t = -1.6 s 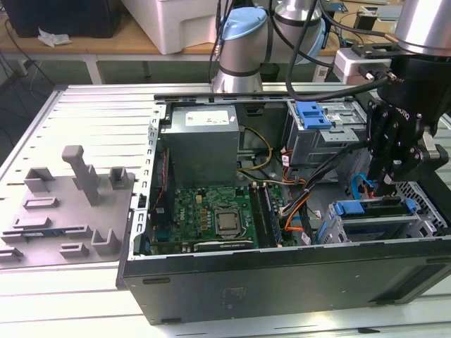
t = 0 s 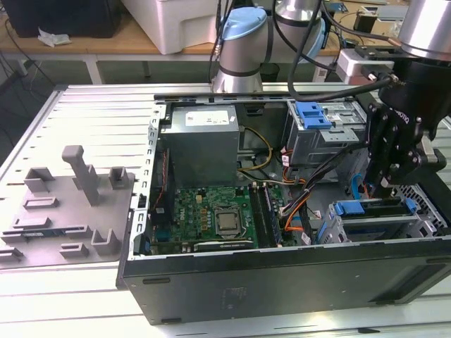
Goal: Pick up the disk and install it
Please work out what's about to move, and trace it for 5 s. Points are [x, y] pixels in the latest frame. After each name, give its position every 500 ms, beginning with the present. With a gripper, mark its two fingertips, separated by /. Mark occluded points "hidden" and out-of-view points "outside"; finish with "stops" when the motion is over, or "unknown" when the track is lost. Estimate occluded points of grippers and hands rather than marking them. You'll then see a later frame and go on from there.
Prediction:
gripper: [372, 181]/[380, 195] [373, 181]/[382, 194] [373, 181]/[382, 195] [374, 182]/[383, 195] [374, 182]/[383, 196] [376, 186]/[380, 192] [377, 188]/[379, 191] [377, 188]/[379, 191] [379, 187]/[381, 191] [383, 187]/[385, 190] [383, 187]/[385, 190]

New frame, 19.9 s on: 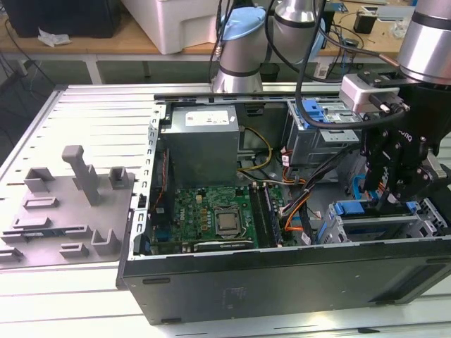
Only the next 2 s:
gripper: [371, 188]/[386, 208] [371, 188]/[386, 207] [373, 184]/[388, 204] [375, 180]/[391, 200] [377, 176]/[392, 195]

